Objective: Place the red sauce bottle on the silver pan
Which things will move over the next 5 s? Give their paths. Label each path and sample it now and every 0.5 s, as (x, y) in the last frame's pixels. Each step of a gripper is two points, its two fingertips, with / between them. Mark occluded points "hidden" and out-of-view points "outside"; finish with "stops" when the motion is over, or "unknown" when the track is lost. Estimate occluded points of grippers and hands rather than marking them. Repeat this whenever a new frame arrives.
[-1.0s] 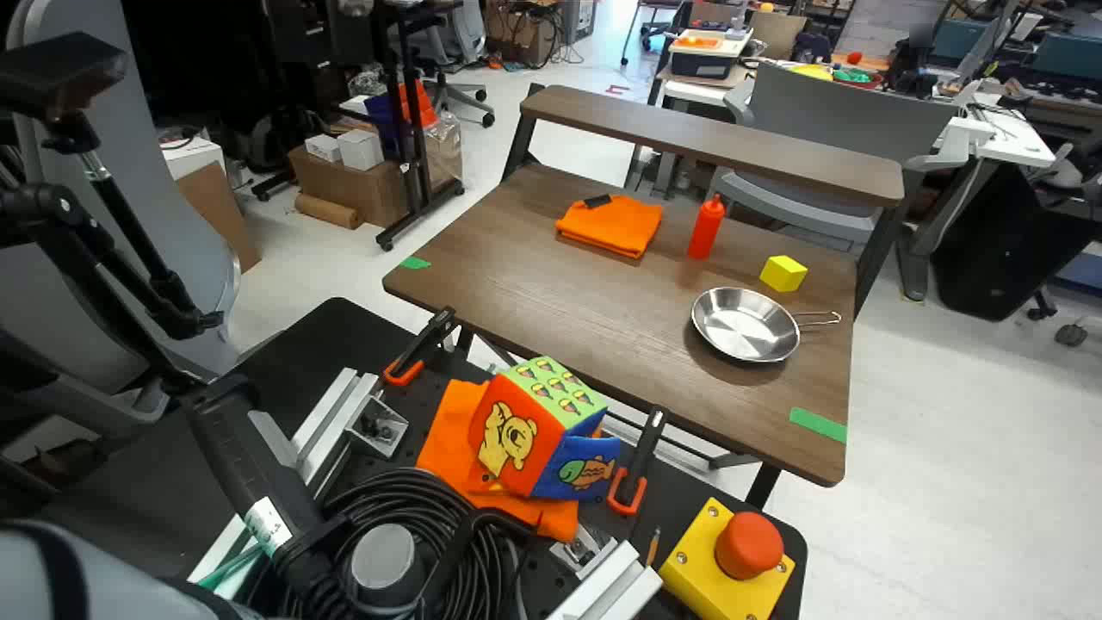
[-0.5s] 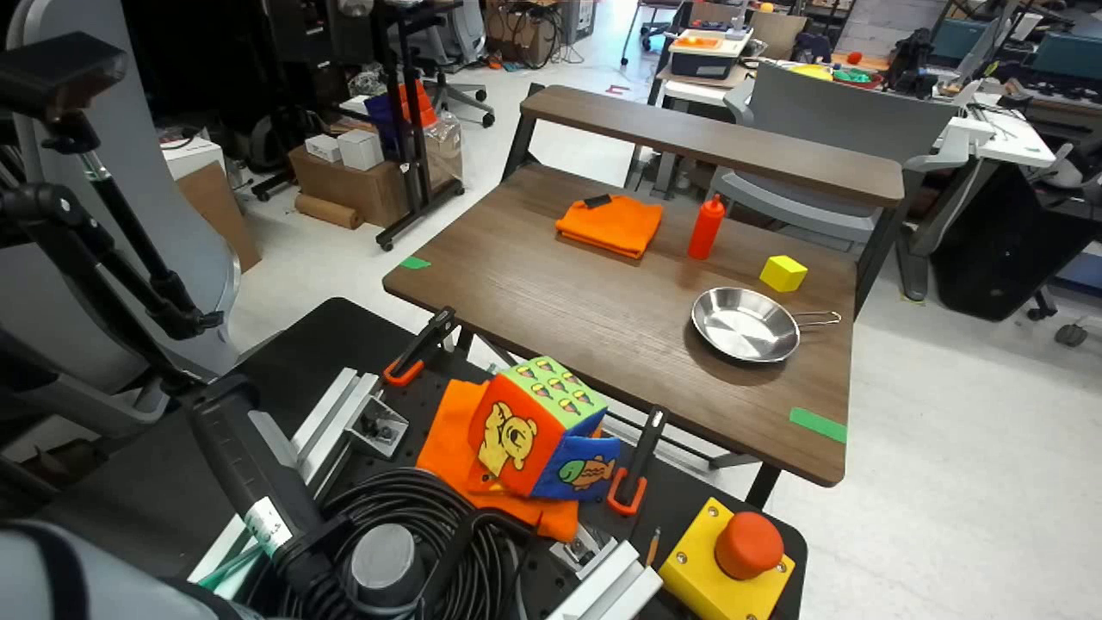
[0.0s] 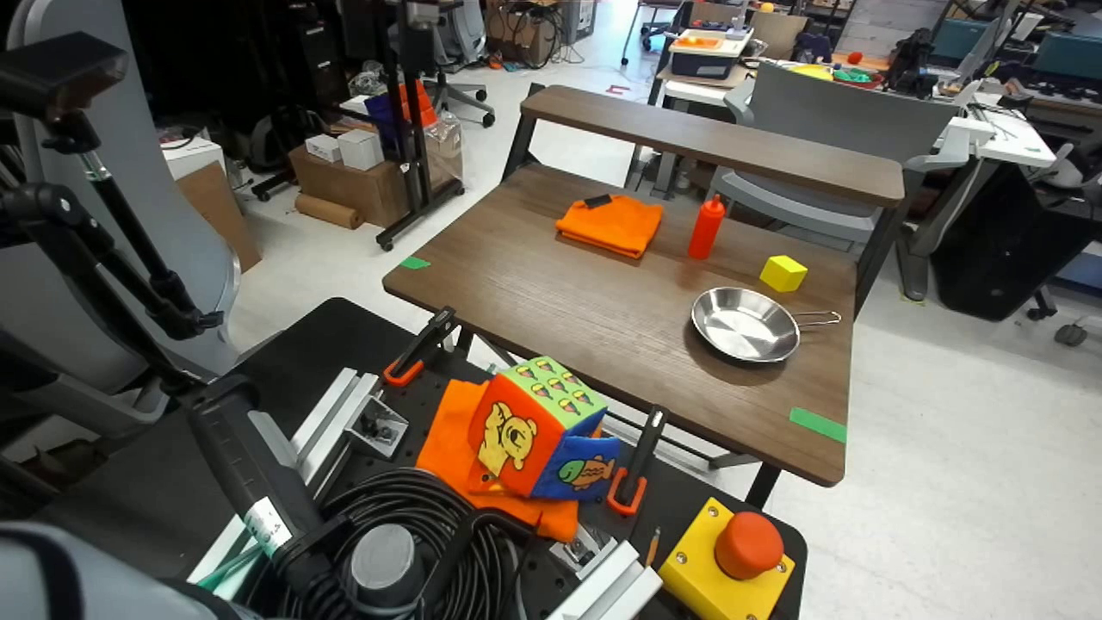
red sauce bottle: (706, 227) (706, 227) (706, 227) (706, 227) (706, 227) (709, 228) (713, 228) (716, 226) (718, 182) (714, 189) (726, 236)
gripper: (423, 68)/(369, 57) (592, 97)/(543, 65) (710, 120)/(661, 86) (741, 154)/(688, 125) (733, 191)/(680, 170) (735, 222)/(683, 203) (733, 229)/(691, 215) (725, 230)/(705, 224) (730, 181)/(707, 177) (719, 182)/(695, 177) (726, 241)/(707, 228)

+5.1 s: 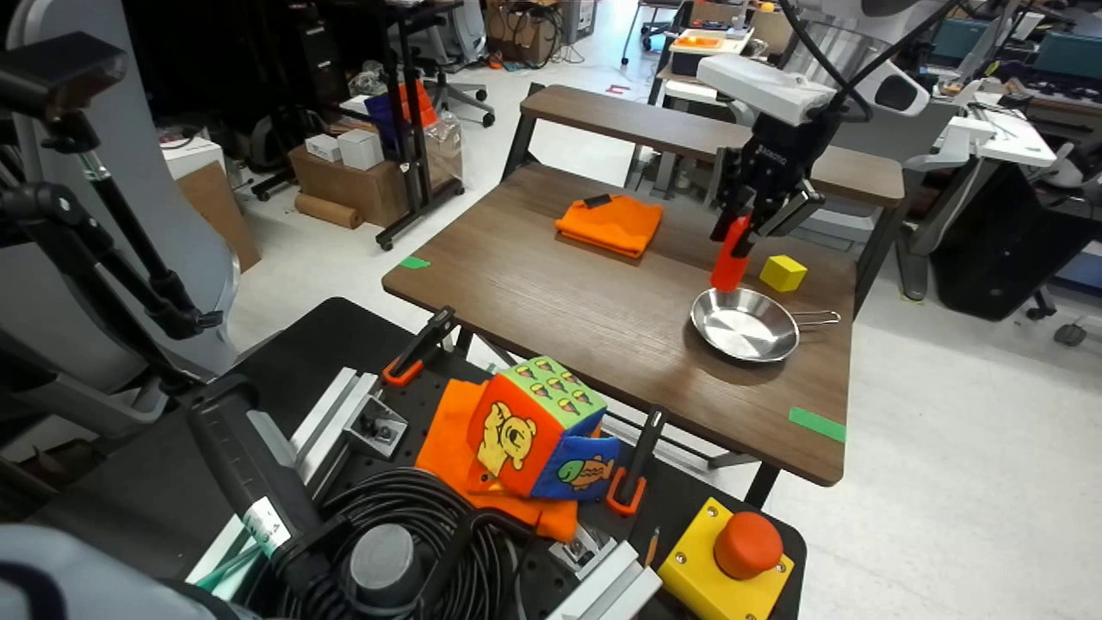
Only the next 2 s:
red sauce bottle: (732, 253) (777, 294) (759, 310) (748, 307) (744, 310)
gripper: (737, 257)/(719, 242) (780, 300)/(763, 283) (762, 315)/(746, 298) (750, 310)/(735, 294) (747, 311)/(732, 296)

